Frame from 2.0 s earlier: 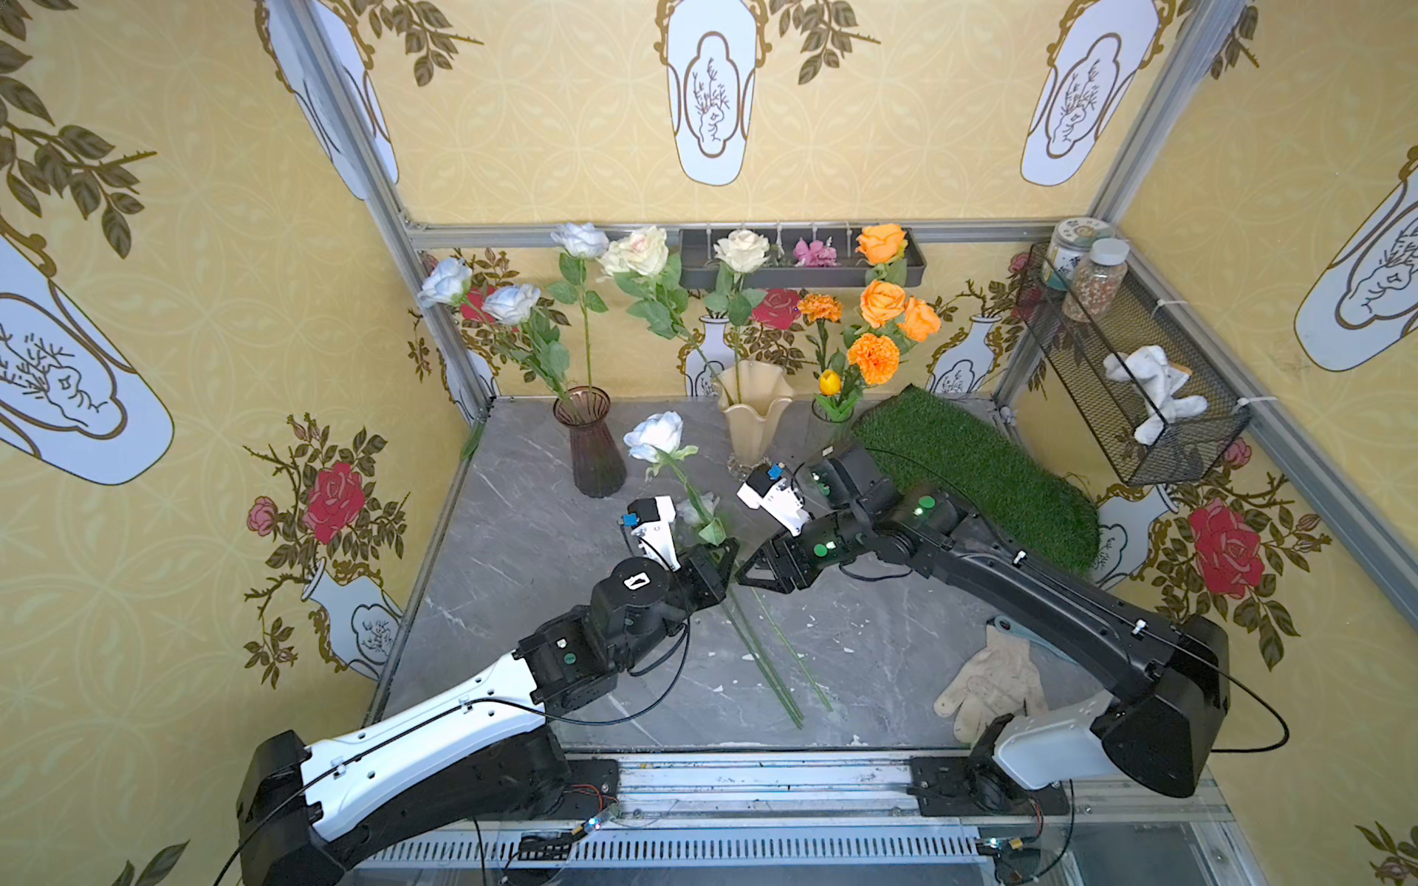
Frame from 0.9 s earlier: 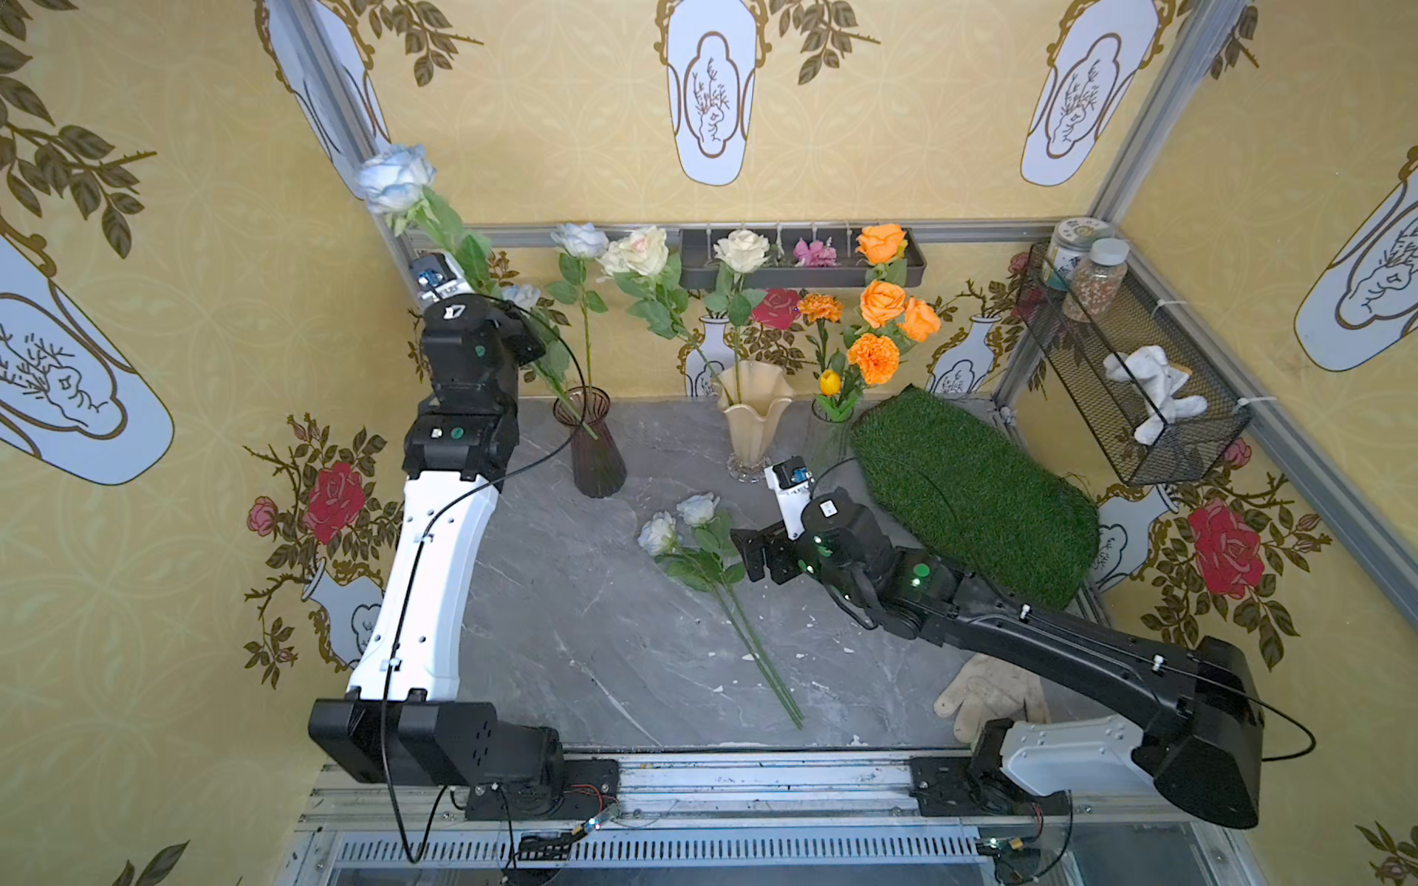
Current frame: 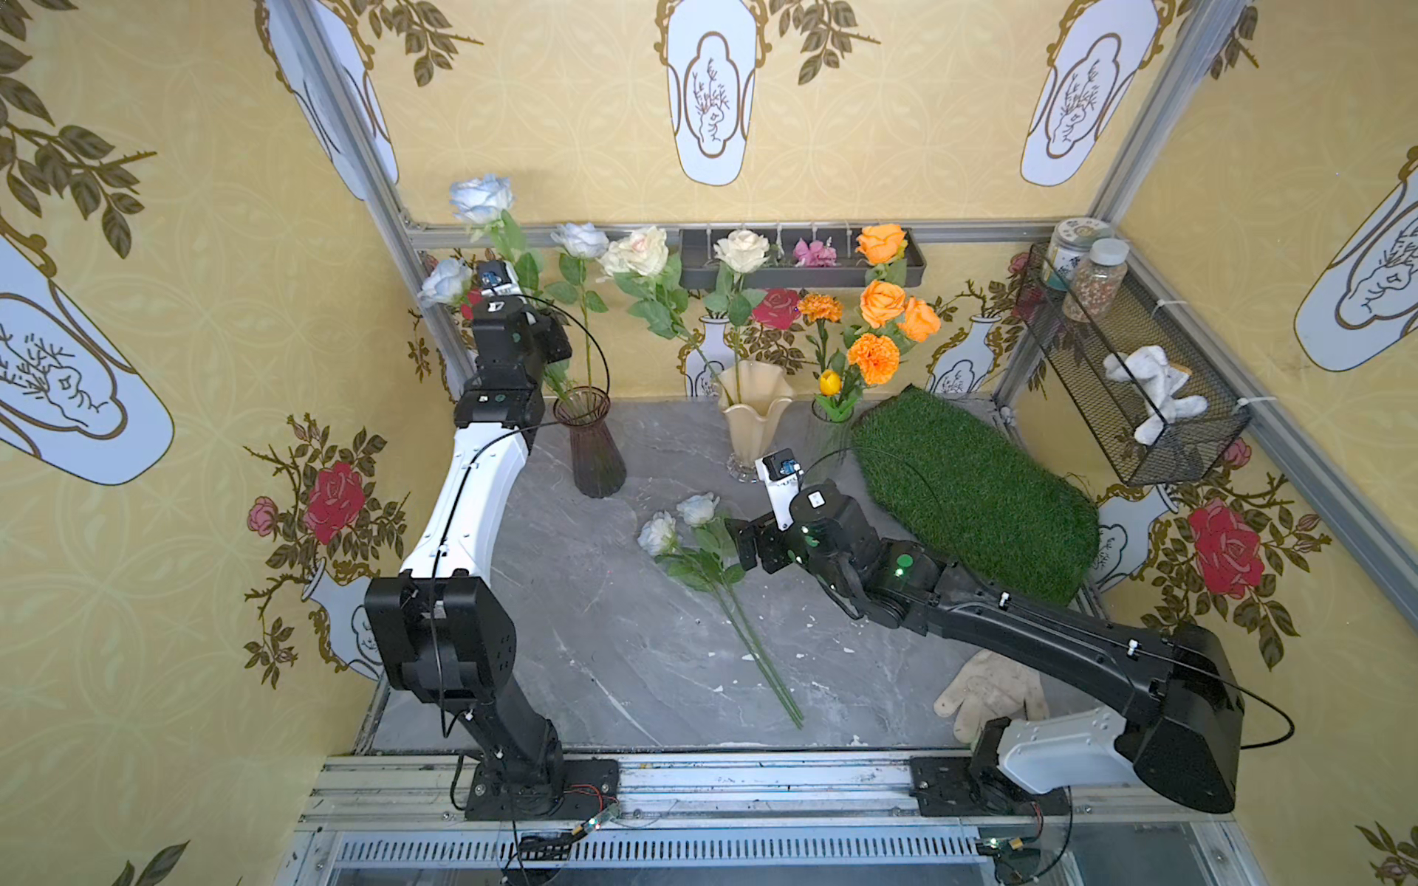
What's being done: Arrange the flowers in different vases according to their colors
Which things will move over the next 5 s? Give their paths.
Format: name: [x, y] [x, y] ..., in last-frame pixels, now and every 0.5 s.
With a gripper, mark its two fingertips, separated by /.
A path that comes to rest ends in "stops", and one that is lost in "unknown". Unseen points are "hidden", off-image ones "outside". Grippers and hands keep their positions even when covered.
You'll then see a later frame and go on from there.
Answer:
pale blue rose: [521, 279] [609, 359] stops
pale blue rose: [727, 580] [727, 580] [727, 580] [727, 580] [727, 580] [732, 580] [712, 552] [705, 526] [700, 513] [693, 514] [649, 481]
robot's left gripper: [540, 316]/[542, 316] [547, 331]/[592, 319] [519, 403]/[562, 381] [619, 543]/[646, 520] [635, 557]/[657, 530] [641, 557]/[668, 526] [656, 555]/[683, 526] [701, 547]/[715, 535] [719, 544]/[724, 539] [718, 541]/[719, 540] [683, 506]/[684, 505]
robot's right gripper: [728, 522]/[780, 496] [756, 507]/[808, 494] [772, 565]/[802, 562] [750, 607]/[768, 603] [736, 617]/[748, 613] [744, 619]/[745, 619] [731, 593]/[733, 592] [721, 578]/[722, 578] [717, 573]/[718, 573] [710, 574]/[712, 573] [736, 566]/[786, 553]

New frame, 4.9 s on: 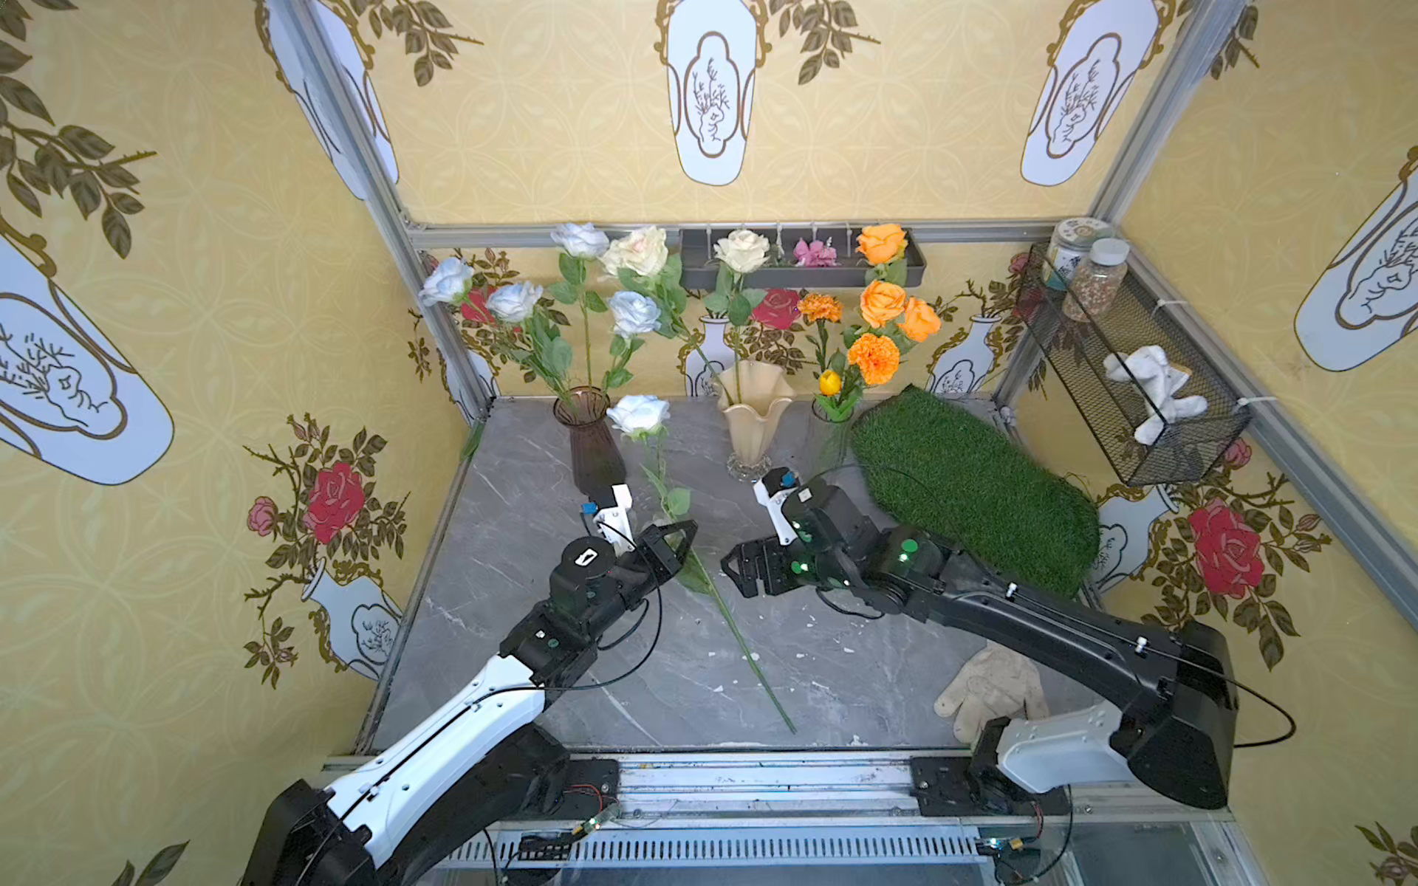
pale blue rose: [674, 505] [551, 383] [494, 285] [503, 258] [542, 291] [566, 336] stops
robot's left gripper: [696, 522]/[698, 522] [578, 420]/[580, 419] [510, 309]/[512, 307] [526, 278]/[528, 277] [558, 328]/[560, 327] [555, 349]/[606, 325] [580, 444]/[628, 415] [625, 561]/[657, 530] [622, 567]/[648, 538] stops
robot's right gripper: [724, 566]/[773, 550] [748, 549]/[796, 541] [754, 533]/[796, 528] [769, 521]/[811, 525] [767, 524]/[808, 525] [769, 518]/[814, 525] [733, 539]/[770, 541] [702, 598]/[731, 593] [703, 610]/[727, 605] [707, 609]/[725, 606] [717, 608]/[719, 608]

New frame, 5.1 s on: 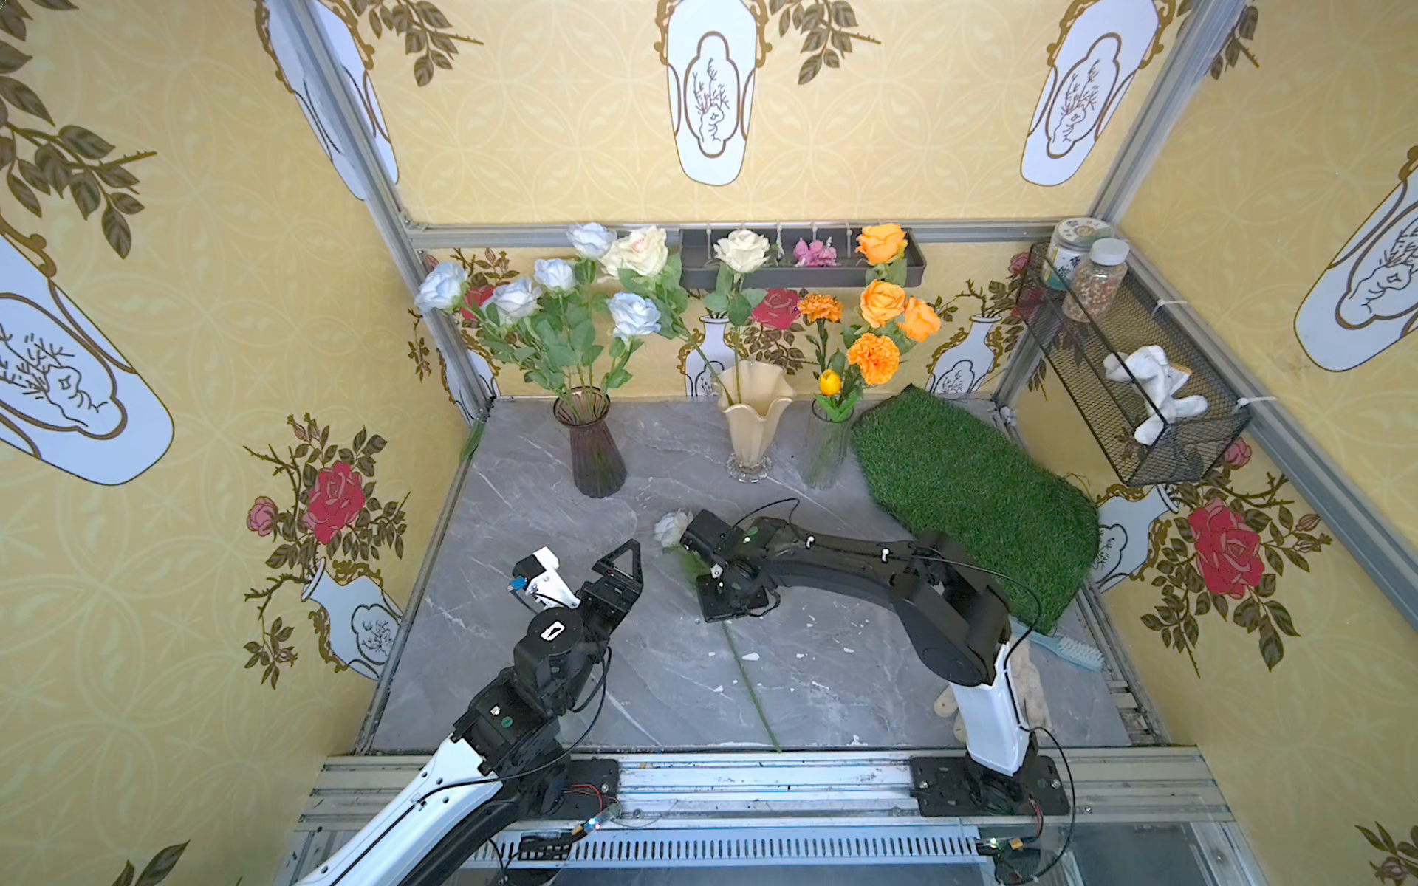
pale blue rose: [709, 594] [695, 568] [691, 560] [689, 560] [689, 558] [691, 558] [691, 558] [678, 518] [532, 372] [521, 280] [550, 288]
robot's left gripper: [618, 574]/[641, 543] [666, 564]/[690, 541] [676, 536]/[688, 520] [688, 562]/[700, 550] [691, 570]/[705, 559] [702, 564]/[712, 558] [706, 562]/[708, 561] [684, 525]/[687, 524] [538, 389]/[541, 388] [505, 268]/[508, 266] [540, 303]/[543, 302]
robot's right gripper: [718, 609]/[720, 609] [698, 587]/[700, 587] [699, 584]/[700, 584] [698, 585]/[699, 585] [697, 585]/[698, 585] [697, 585]/[698, 585] [698, 585]/[699, 585] [714, 565]/[748, 560] [771, 544]/[810, 543] [753, 543]/[794, 533] [752, 540]/[793, 531]

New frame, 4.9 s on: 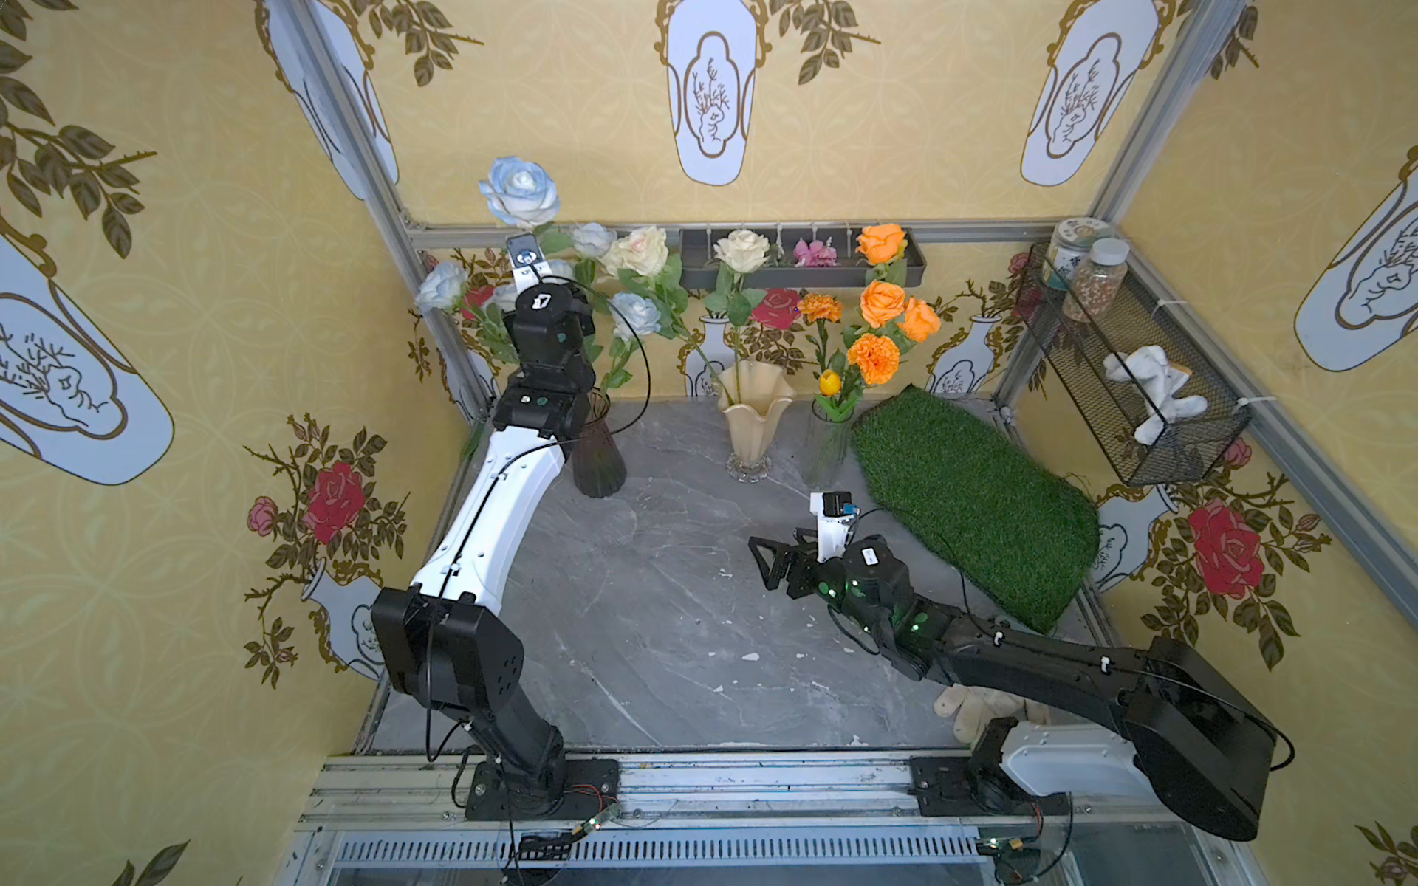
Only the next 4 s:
pale blue rose: [547, 281] [560, 315] [573, 348] stops
robot's left gripper: [534, 285]/[538, 284] [547, 343]/[567, 337] [512, 368]/[571, 336] [495, 537]/[551, 500] [492, 571]/[549, 538] [496, 563]/[550, 535] [504, 554]/[555, 527] stops
robot's right gripper: [752, 541]/[793, 532] [750, 538]/[791, 529] [749, 537]/[791, 529] [771, 526]/[819, 526] [892, 485]/[946, 508] [914, 514]/[973, 524] [917, 513]/[977, 519] [918, 518]/[979, 522] [913, 539]/[969, 540]

